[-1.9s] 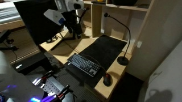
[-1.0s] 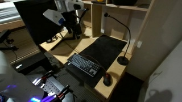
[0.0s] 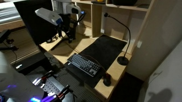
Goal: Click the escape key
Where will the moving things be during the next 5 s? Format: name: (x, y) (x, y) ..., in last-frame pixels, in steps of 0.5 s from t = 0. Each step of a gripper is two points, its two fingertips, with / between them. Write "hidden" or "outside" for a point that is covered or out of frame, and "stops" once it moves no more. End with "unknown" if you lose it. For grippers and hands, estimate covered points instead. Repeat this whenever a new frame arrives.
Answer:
gripper: (71, 42)/(61, 37) (68, 44)/(58, 38) (70, 39)/(64, 32) (72, 42)/(66, 35) (75, 50)/(71, 43) (76, 51)/(71, 45) (74, 52)/(70, 46) (73, 53)/(70, 47) (73, 53)/(70, 47) (73, 52)/(71, 46) (74, 51)/(71, 45)

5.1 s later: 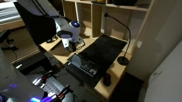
gripper: (74, 51)/(71, 45) (74, 51)/(71, 45) (73, 50)/(70, 44) (67, 42)/(65, 36) (64, 46)/(63, 39) (68, 44)/(66, 37) (68, 44)/(66, 37) (69, 46)/(68, 40) (72, 51)/(72, 45) stops

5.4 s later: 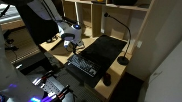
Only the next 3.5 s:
gripper: (74, 53)/(75, 47) (74, 53)/(75, 47) (75, 53)/(75, 47) (76, 53)/(76, 47) (76, 53)/(76, 47) (77, 53)/(77, 47) (77, 53)/(78, 47) (77, 49)/(77, 42)

